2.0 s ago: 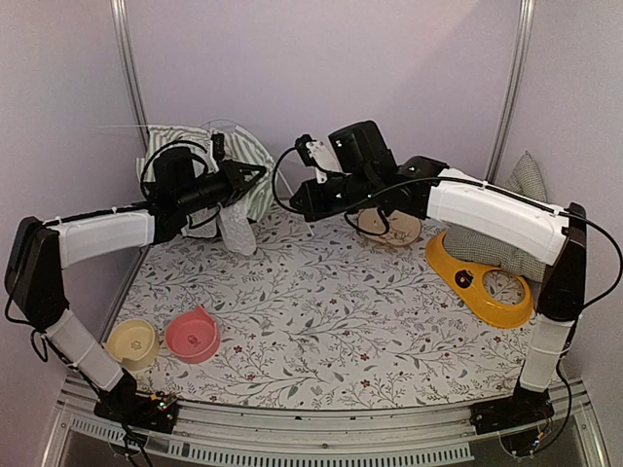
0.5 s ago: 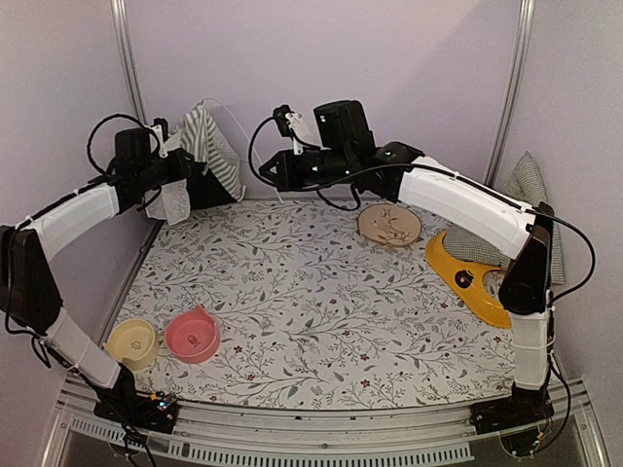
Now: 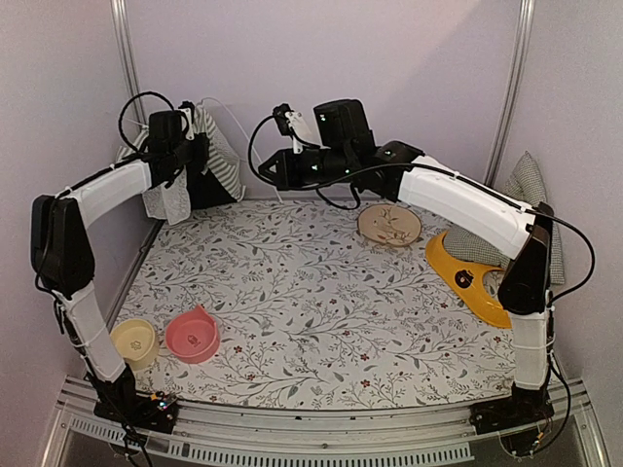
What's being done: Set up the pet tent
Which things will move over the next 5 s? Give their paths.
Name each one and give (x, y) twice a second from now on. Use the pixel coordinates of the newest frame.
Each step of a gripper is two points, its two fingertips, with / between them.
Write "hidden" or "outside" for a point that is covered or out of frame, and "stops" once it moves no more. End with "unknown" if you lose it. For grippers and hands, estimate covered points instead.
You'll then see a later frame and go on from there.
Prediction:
green and white striped pet tent: (182, 163) (182, 163) (182, 163) (182, 163) (183, 163) (187, 160) (191, 158) (183, 171) (175, 186) (177, 212) (190, 250)
robot's left gripper: (193, 144)/(209, 142) (197, 172)/(212, 173) (189, 162)/(203, 164) (196, 151)/(208, 155) (200, 146)/(209, 149) (202, 149)/(204, 149) (221, 155)/(222, 155) (241, 180)/(242, 180) (255, 204)/(255, 204) (258, 216)/(258, 216) (262, 243)/(262, 243)
robot's right gripper: (262, 170)/(263, 170) (262, 169)/(263, 169) (262, 170)/(263, 170) (262, 170)/(263, 170) (262, 170)/(263, 170) (261, 170)/(262, 170) (260, 177)/(261, 177) (247, 156)/(248, 156) (236, 165)/(236, 165) (225, 167)/(226, 167) (225, 151)/(225, 151)

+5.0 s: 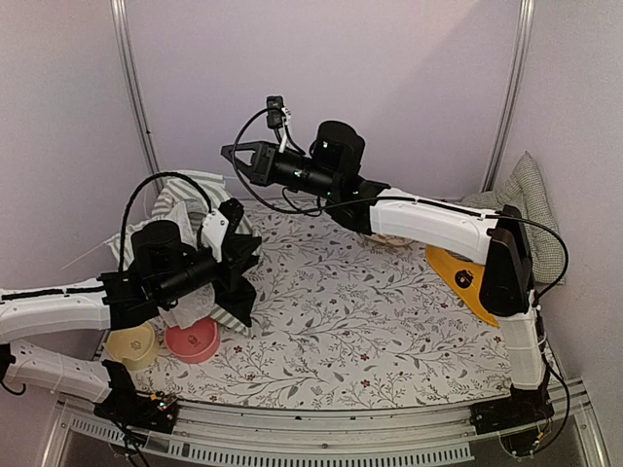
green and white striped pet tent: (190, 251) (192, 257) (199, 267) (199, 268) (200, 269) (198, 269) (194, 268) stops
robot's left gripper: (262, 243)/(262, 243) (261, 253)/(261, 253) (268, 287)/(268, 287) (269, 292)/(269, 292) (271, 296)/(271, 296) (273, 299)/(273, 299) (272, 300)/(272, 300) (278, 286)/(278, 286) stops
robot's right gripper: (225, 151)/(225, 151) (243, 156)/(243, 156) (267, 217)/(267, 217) (319, 186)/(331, 183) (323, 260)/(334, 248) (324, 273)/(330, 266) (293, 264)/(293, 264) (258, 249)/(258, 249) (254, 245)/(254, 245) (252, 241)/(253, 241) (250, 241)/(250, 241)

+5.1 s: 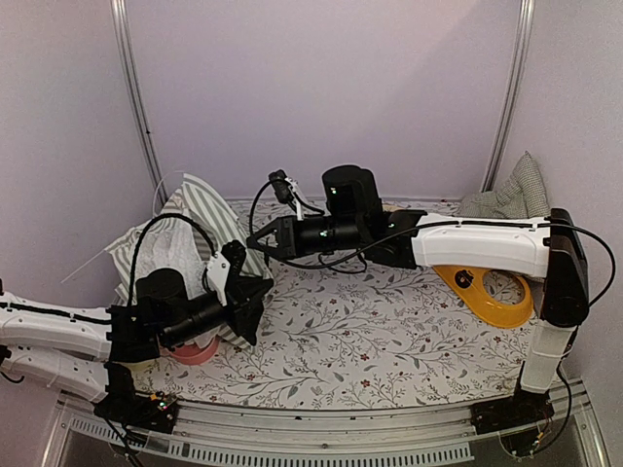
robot's left gripper: (273, 284)/(273, 284) (273, 284)/(273, 284) (272, 283)/(272, 283) (271, 281)/(271, 281) (271, 277)/(271, 278) (269, 273)/(269, 274) stops

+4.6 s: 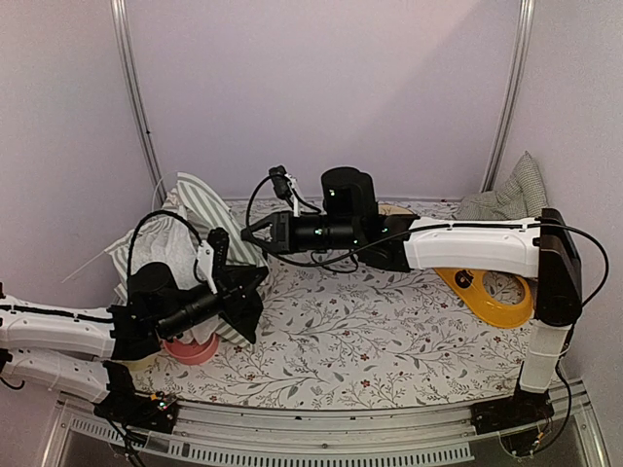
robot's left gripper: (268, 271)/(268, 271) (270, 271)/(271, 271) (270, 270)/(270, 270) (271, 271)/(271, 271) (271, 270)/(271, 270) (270, 270)/(270, 270) (268, 264)/(268, 265) (264, 262)/(264, 262) (265, 260)/(265, 260) (264, 255)/(266, 256) (251, 247)/(258, 248)

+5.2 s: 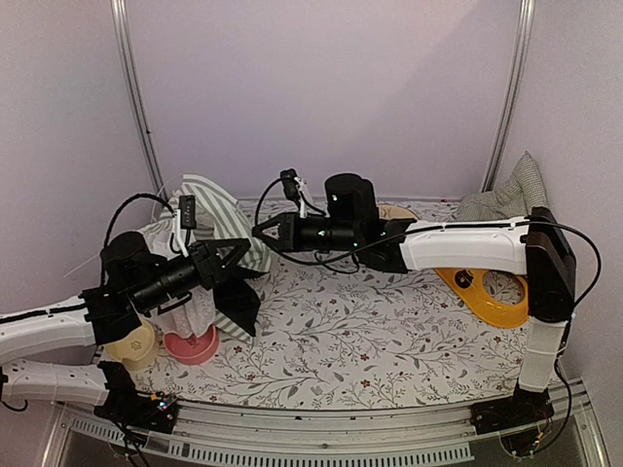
green and white striped pet tent: (195, 259) (194, 259) (193, 258) (193, 258) (193, 258) (191, 257) (188, 253) (183, 249) (194, 245) (219, 240) (244, 235)
robot's left gripper: (242, 242)/(249, 242) (240, 238)/(255, 238) (238, 239)/(255, 246) (247, 240)/(258, 248) (258, 250)/(264, 252) (260, 249)/(260, 249) (249, 248)/(249, 248) (242, 242)/(242, 242) (236, 240)/(236, 240) (226, 181)/(232, 174) (154, 146)/(167, 138)
robot's right gripper: (253, 234)/(253, 234) (251, 233)/(251, 233) (249, 233)/(249, 233) (249, 233)/(249, 233) (249, 233)/(249, 233) (249, 232)/(249, 232) (241, 232)/(242, 232) (240, 231)/(240, 230) (236, 235)/(237, 235) (291, 250)/(291, 250) (352, 220)/(352, 220)

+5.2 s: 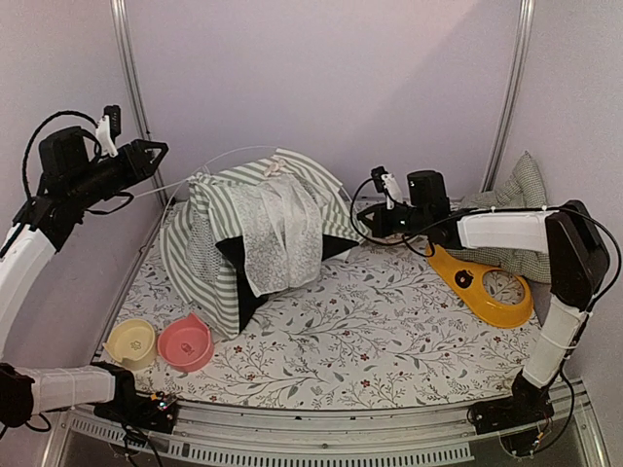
green and white striped pet tent: (253, 233) (258, 232) (263, 229) (275, 226) (301, 212) (316, 207) (323, 209) (330, 210) (330, 206) (323, 196) (315, 186)
robot's left gripper: (152, 154)/(165, 147) (169, 163)/(179, 159) (172, 185)/(178, 184) (198, 219)/(198, 219) (220, 235)/(220, 235) (234, 228)/(234, 228) (248, 232)/(248, 232) (254, 216)/(254, 216) (259, 202)/(259, 202) (264, 196)/(264, 196) (246, 176)/(257, 178)
robot's right gripper: (362, 217)/(362, 217) (371, 215)/(371, 215) (375, 209)/(375, 209) (391, 209)/(391, 209) (398, 211)/(419, 207) (394, 192)/(427, 187) (338, 187)/(378, 171) (304, 179)/(340, 163) (327, 183)/(362, 170) (352, 173)/(353, 172) (355, 163)/(356, 163)

